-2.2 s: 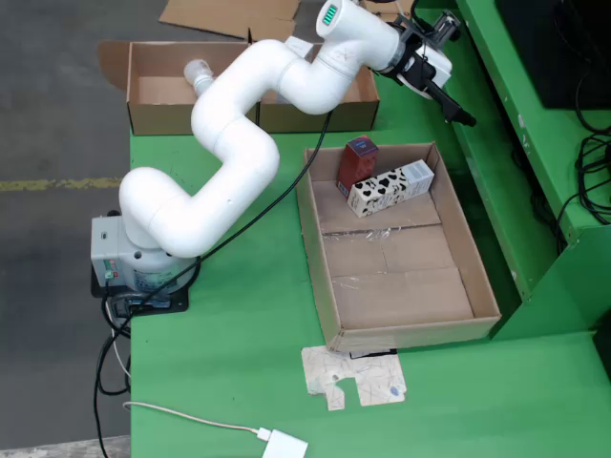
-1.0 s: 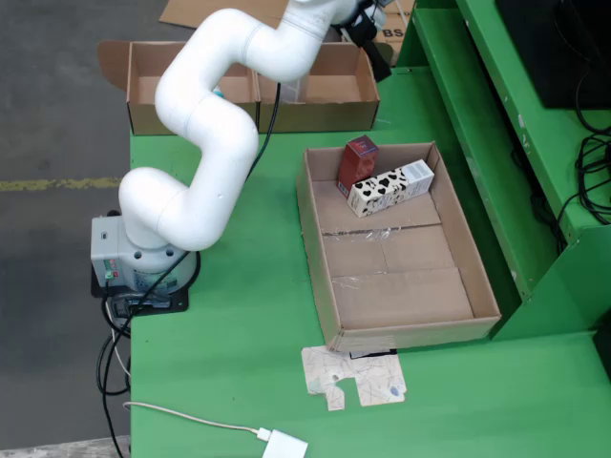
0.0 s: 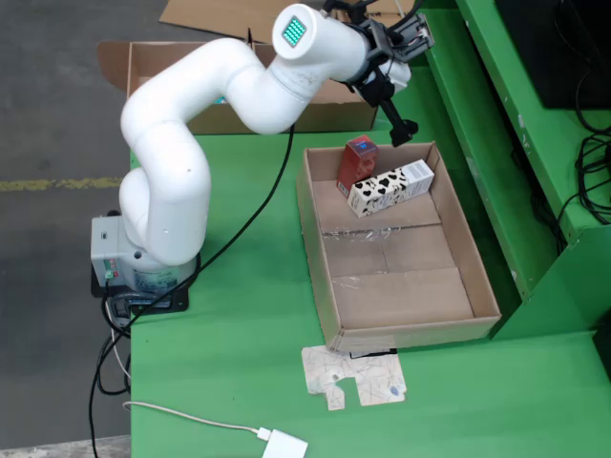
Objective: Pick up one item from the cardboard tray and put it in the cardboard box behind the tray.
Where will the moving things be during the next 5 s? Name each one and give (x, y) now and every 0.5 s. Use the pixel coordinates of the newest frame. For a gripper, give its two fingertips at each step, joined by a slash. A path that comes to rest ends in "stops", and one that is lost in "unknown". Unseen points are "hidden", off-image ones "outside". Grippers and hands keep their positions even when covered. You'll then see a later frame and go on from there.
black robot gripper: (398, 144)/(414, 130) (378, 152)/(396, 137) (360, 176)/(376, 165) (345, 210)/(355, 205) (320, 239)/(331, 235) (300, 261)/(311, 258) (291, 269)/(303, 266) (291, 269)/(303, 266) (291, 269)/(303, 266) (291, 269)/(303, 266) (296, 252)/(307, 248)

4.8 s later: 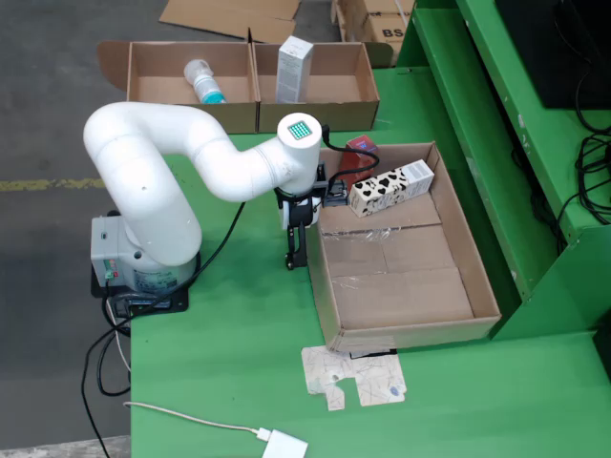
black robot gripper: (290, 269)/(303, 265) (303, 227)/(312, 222) (304, 195)/(313, 190) (304, 190)/(314, 180) (323, 177)/(335, 168) (335, 181)/(349, 171) (338, 190)/(356, 177) (358, 181)/(373, 168) (382, 167)/(394, 155) (407, 154)/(414, 142) (417, 129)/(425, 124)

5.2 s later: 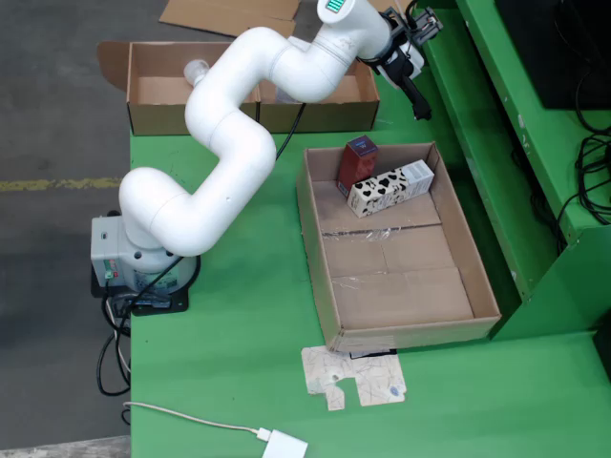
black robot gripper: (421, 119)/(429, 116) (421, 119)/(429, 116) (429, 119)/(438, 117) (437, 117)/(449, 114) (423, 130)/(431, 126) (409, 136)/(417, 130) (406, 134)/(414, 128) (408, 133)/(416, 126) (411, 134)/(419, 127) (407, 135)/(415, 129) (402, 136)/(410, 130)

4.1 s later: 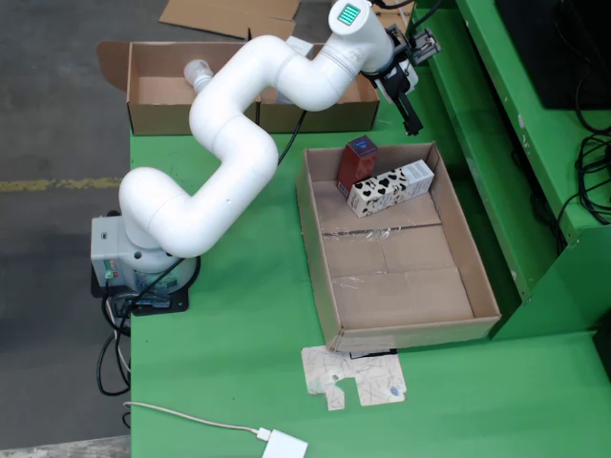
black robot gripper: (411, 135)/(419, 128) (406, 136)/(414, 129) (401, 136)/(409, 130) (395, 137)/(404, 132) (378, 144)/(389, 139) (358, 156)/(374, 151) (366, 159)/(381, 154) (380, 165)/(393, 160) (391, 174)/(403, 169) (384, 179)/(397, 175) (376, 184)/(391, 179)

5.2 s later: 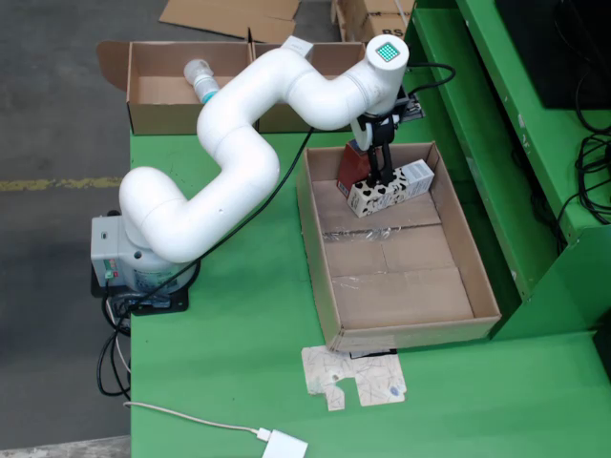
black robot gripper: (373, 186)/(389, 181) (389, 190)/(401, 185) (404, 195)/(414, 188) (418, 184)/(427, 178) (418, 184)/(427, 178) (412, 182)/(421, 177) (393, 183)/(405, 178) (376, 190)/(391, 186) (370, 194)/(386, 190) stops

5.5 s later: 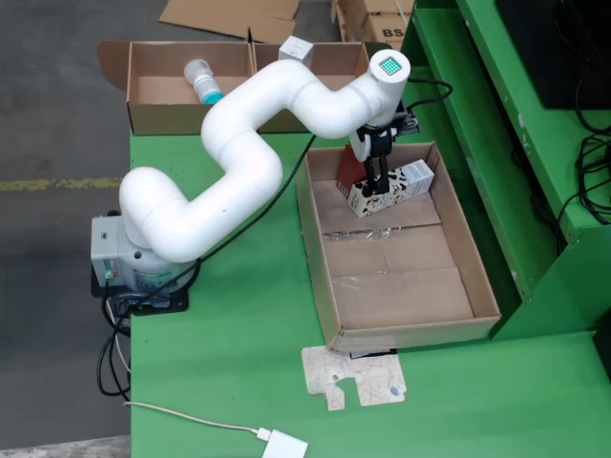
red carton: (357, 166) (355, 166) (353, 165) (353, 165) (353, 165) (349, 167) (351, 163) (351, 162) (349, 163) (345, 164) (334, 159)
black-and-white patterned carton: (390, 188) (390, 188) (390, 189) (390, 189) (390, 189) (386, 191) (387, 187) (388, 186) (388, 186) (385, 188) (375, 183)
black robot gripper: (368, 196)/(384, 192) (360, 187)/(376, 183) (354, 184)/(368, 176) (354, 184)/(368, 176) (354, 184)/(368, 176) (350, 179)/(366, 171) (352, 174)/(368, 167) (353, 174)/(368, 167) (351, 173)/(366, 165) (348, 174)/(363, 166) (339, 168)/(354, 159)

